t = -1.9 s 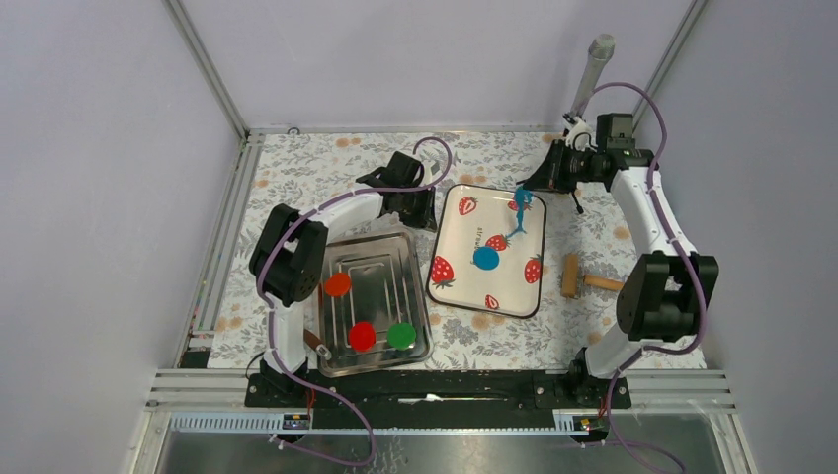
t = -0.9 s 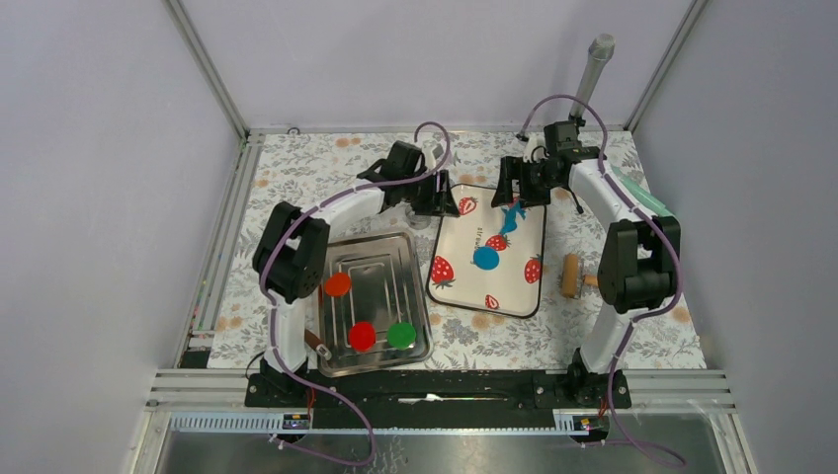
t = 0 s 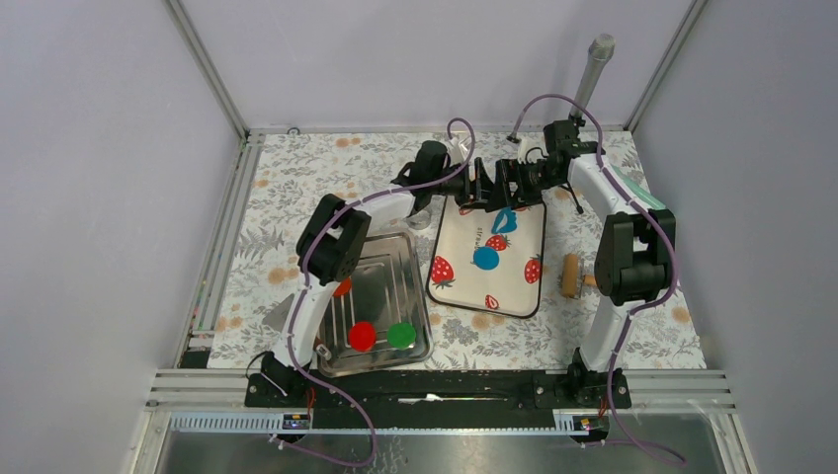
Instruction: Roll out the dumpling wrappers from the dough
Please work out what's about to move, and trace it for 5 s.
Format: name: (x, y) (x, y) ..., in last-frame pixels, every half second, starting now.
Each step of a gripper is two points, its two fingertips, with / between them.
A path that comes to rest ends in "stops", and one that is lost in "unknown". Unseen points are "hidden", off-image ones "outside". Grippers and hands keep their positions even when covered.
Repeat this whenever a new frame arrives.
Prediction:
metal spatula with wooden handle: (296, 327) (296, 327) (296, 327) (296, 327) hidden hidden hidden hidden (296, 288) (367, 229) (406, 234)
robot's left gripper: (495, 206)/(507, 200) (499, 209)/(512, 203) (486, 213)/(503, 207) (480, 207)/(497, 203) (405, 182)/(425, 188) (331, 249)/(341, 272) (313, 325)/(301, 351) (317, 338)/(311, 348) (324, 299)/(322, 308) (392, 220)/(395, 228) (431, 214)/(436, 220)
robot's right gripper: (486, 210)/(505, 208) (485, 210)/(503, 209) (488, 208)/(507, 207) (494, 203)/(515, 198) (514, 226)/(532, 218) (520, 248)/(536, 238) (512, 247)/(528, 239) (511, 237)/(527, 230) (505, 227)/(520, 222) (466, 211)/(482, 215) (441, 201)/(453, 206)

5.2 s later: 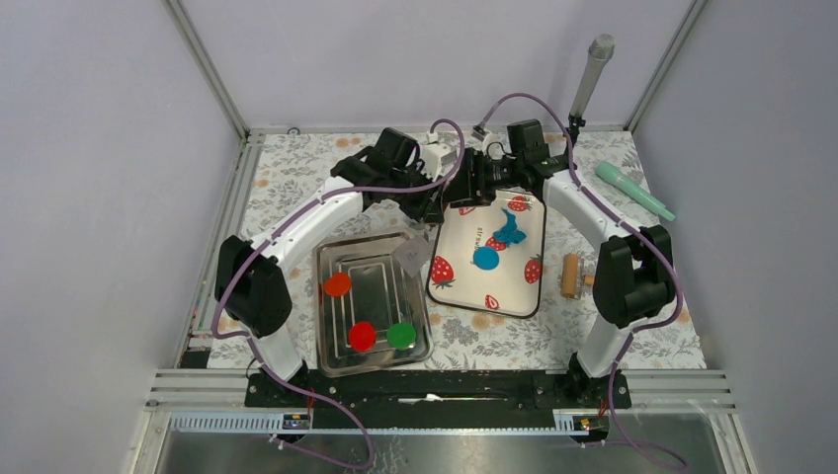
metal spatula with wooden handle: (423, 237) (422, 242) (428, 241) (427, 245) (433, 250) (434, 259) (435, 258) (435, 258) (435, 259) (437, 260) (447, 266)
robot's left gripper: (438, 216)/(443, 220) (437, 218)/(444, 222) (419, 216)/(425, 228) (436, 237)/(437, 245) (440, 246)/(440, 246) (436, 257)/(436, 257) (438, 255)/(438, 256) (439, 255)/(439, 256) (440, 255)/(440, 255) (441, 254)/(440, 255) (439, 248)/(439, 256)
robot's right gripper: (439, 201)/(449, 205) (436, 204)/(440, 205) (447, 204)/(450, 205) (448, 204)/(451, 204) (453, 209)/(455, 208) (457, 222)/(464, 219) (453, 229)/(456, 224) (452, 232)/(454, 226) (451, 237)/(452, 233) (447, 232)/(447, 228) (453, 237)/(454, 235)

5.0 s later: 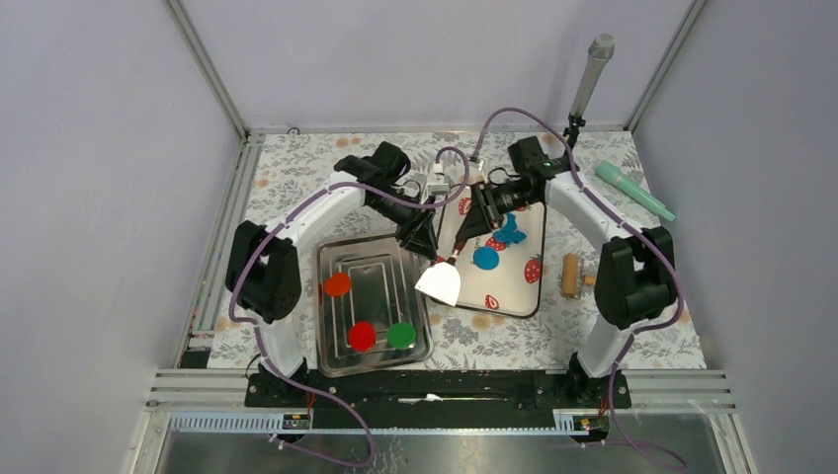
metal spatula with wooden handle: (448, 267) (500, 254) (533, 251) (539, 253) (535, 257) (532, 258) (529, 259) (527, 259) (525, 258) stops
robot's right gripper: (457, 238)/(459, 236) (514, 233)/(521, 235) (552, 232)/(560, 235) (552, 244)/(560, 248) (547, 243)/(554, 247) (546, 245)/(553, 249) (547, 246)/(553, 251) (545, 245)/(550, 250) (543, 245)/(548, 249) stops

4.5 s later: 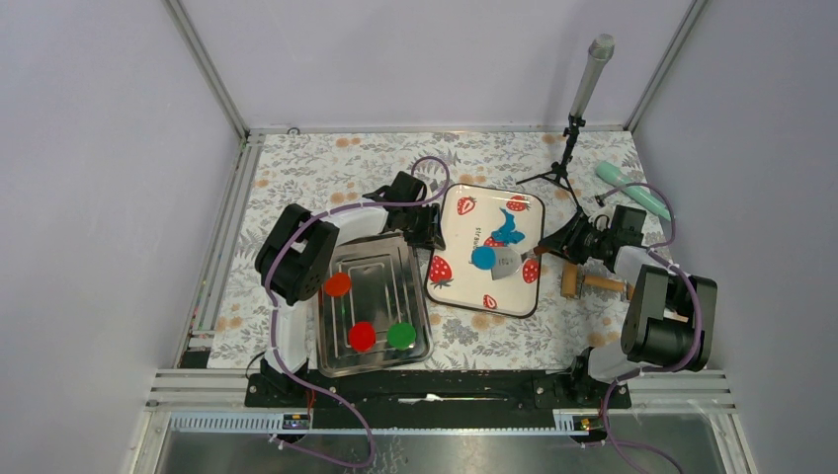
blue dough disc: (483, 258) (483, 257) (483, 256) (481, 244) (455, 244) (410, 255) (373, 292) (371, 301) (377, 301) stops
metal spatula with wooden handle: (522, 257) (522, 255) (521, 253) (518, 243) (489, 238) (441, 240) (399, 269) (394, 278) (399, 277) (402, 267) (416, 244)
robot's left gripper: (435, 247)/(444, 247) (435, 247)/(440, 247) (436, 247)/(440, 247) (436, 246)/(441, 246) (408, 204)/(415, 203) (351, 185)/(361, 184) (330, 201)/(341, 200) (322, 209)/(333, 207) stops
robot's right gripper: (540, 243)/(544, 247) (540, 240)/(545, 244) (539, 238)/(544, 243) (537, 232)/(540, 237) (530, 214)/(534, 218) (459, 214)/(463, 217) (408, 243)/(412, 244) (402, 251)/(407, 251) (407, 251)/(412, 250) (402, 247)/(408, 244) (406, 228)/(412, 223)

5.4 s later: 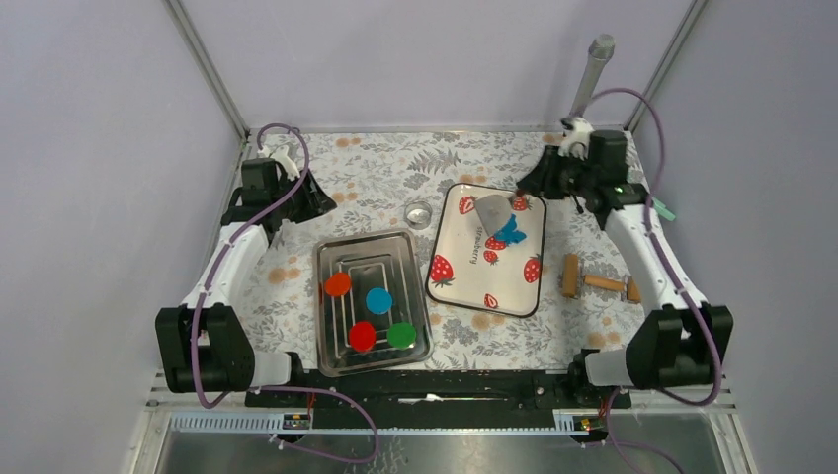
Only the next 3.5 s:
metal spatula with wooden handle: (505, 206) (539, 217) (572, 229) (592, 233) (594, 238) stops
robot's left gripper: (323, 208)/(334, 204) (329, 201)/(339, 198) (328, 212)/(340, 207) (327, 212)/(341, 207) (330, 211)/(343, 205) (330, 210)/(344, 205) (305, 202)/(338, 199) (295, 181)/(330, 178)
robot's right gripper: (518, 184)/(525, 184) (605, 213)/(611, 219) (612, 216)/(618, 221) (611, 218)/(619, 224) (618, 233)/(640, 242) (617, 235)/(649, 246) (612, 255)/(648, 259) (599, 218)/(636, 223)

